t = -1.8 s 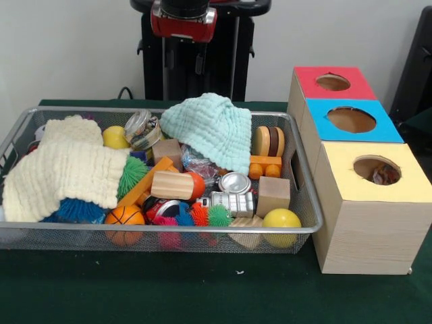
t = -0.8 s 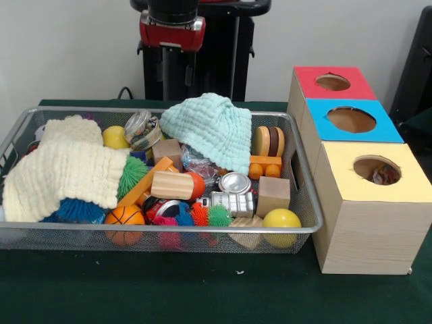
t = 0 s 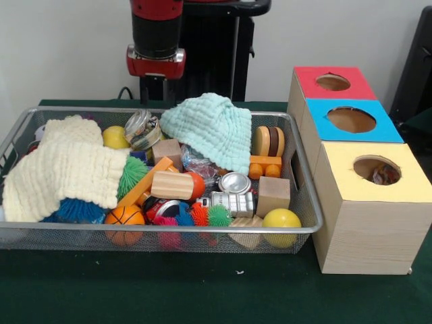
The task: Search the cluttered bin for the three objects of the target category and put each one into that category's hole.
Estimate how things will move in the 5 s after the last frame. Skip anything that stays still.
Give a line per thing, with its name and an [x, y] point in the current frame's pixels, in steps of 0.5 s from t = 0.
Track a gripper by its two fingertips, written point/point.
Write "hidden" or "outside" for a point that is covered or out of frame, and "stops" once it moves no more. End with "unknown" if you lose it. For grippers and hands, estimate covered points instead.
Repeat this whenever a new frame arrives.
cream cloth: [65, 169] [65, 169] [65, 169] [65, 169] [65, 169] [65, 169] [65, 169] [65, 169] [64, 169] [54, 173] [49, 178]
wooden cylinder toy with red end: [177, 185] [177, 185] [177, 185] [177, 185] [177, 185] [177, 185] [177, 185] [177, 185] [177, 185] [178, 185] [188, 184]
gripper: [166, 105]/[146, 104] [155, 107]/[135, 106] [154, 107]/[134, 107] [154, 107]/[133, 107] [150, 106]/[130, 106] [131, 100]/[109, 99] [126, 100]/[102, 98] [121, 126]/[97, 125] [95, 146]/[71, 145] [72, 174]/[47, 174] [65, 196]/[52, 197]

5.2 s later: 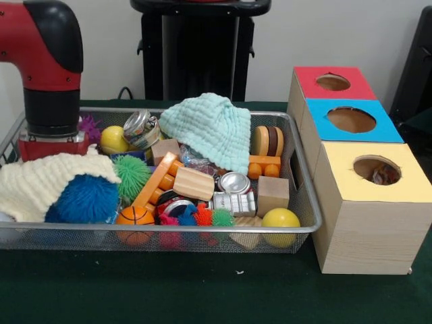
cream cloth: [49, 180] [54, 176] [72, 164] [105, 137] [150, 110] [190, 90] [204, 119] stops
gripper: [57, 202]/[57, 202] [65, 189]/[65, 189] [103, 144]/[103, 144] [144, 108]/[144, 108] [184, 78]/[184, 78] [215, 50]/[215, 50] [234, 47]/[214, 51] [209, 69]/[187, 72] [175, 84]/[151, 86] [158, 90]/[132, 91] [132, 96]/[104, 95]

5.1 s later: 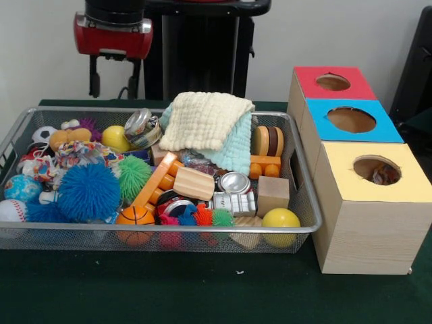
crumpled polka-dot paper: [72, 161] [72, 161] [72, 160] [74, 153] [76, 153] [74, 160] [72, 172] [72, 186] [74, 187] [75, 188] [76, 191]
gripper: [121, 99]/[93, 97] [75, 120]/[48, 118] [87, 146]/[61, 146] [102, 154]/[78, 155] [106, 164]/[82, 166] [104, 164]/[78, 166] [95, 155]/[67, 156] [92, 148]/[62, 148] [98, 147]/[68, 148] [106, 147]/[76, 149] [117, 150]/[87, 153]

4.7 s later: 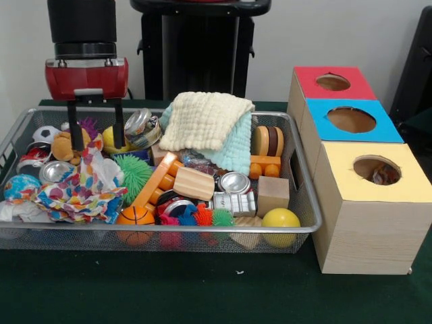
crumpled polka-dot paper: [76, 189] [77, 192] [75, 194] [76, 193] [87, 190] [117, 182] [159, 166] [196, 143] [227, 124] [268, 94] [293, 70]
gripper: [112, 147]/[81, 150] [121, 157]/[91, 160] [116, 172]/[86, 175] [95, 180]/[95, 180] [109, 171]/[109, 171] [139, 148]/[139, 148] [166, 133]/[166, 133] [201, 112]/[201, 112] [238, 89]/[238, 89] [270, 62]/[270, 62] [299, 35]/[299, 35]

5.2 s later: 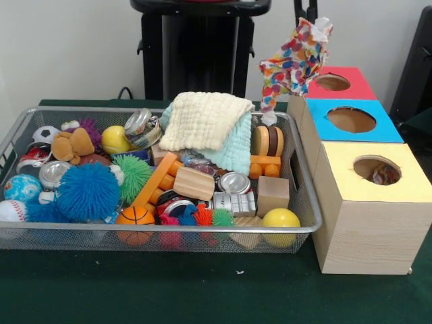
crumpled polka-dot paper: [296, 65] [333, 64] [360, 65] [380, 64] [377, 79] [378, 89] [384, 82] [393, 69] [394, 65] [397, 59] [402, 68]
gripper: [311, 29]/[311, 29] [343, 33]/[343, 33] [376, 30]/[376, 30] [386, 30]/[386, 30] [377, 55]/[377, 55] [374, 63]/[374, 63] [392, 50]/[392, 50] [405, 33]/[405, 33] [405, 26]/[405, 26] [407, 15]/[407, 15] [414, 22]/[414, 22]

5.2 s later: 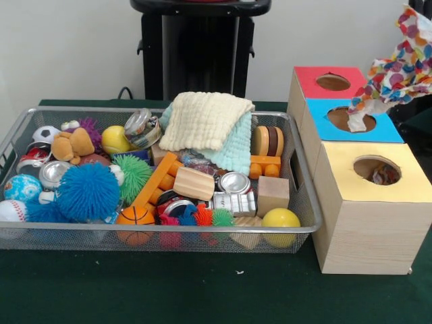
crumpled polka-dot paper: [404, 71] [408, 93] [410, 95] [419, 92] [421, 95] [411, 107] [395, 116] [395, 117] [413, 118] [425, 123] [427, 127]
gripper: [418, 31]/[418, 31] [424, 51]/[424, 51] [430, 52]/[430, 52] outside outside [424, 69]/[424, 69] [402, 83]/[402, 83] [405, 85]/[405, 85] outside outside outside

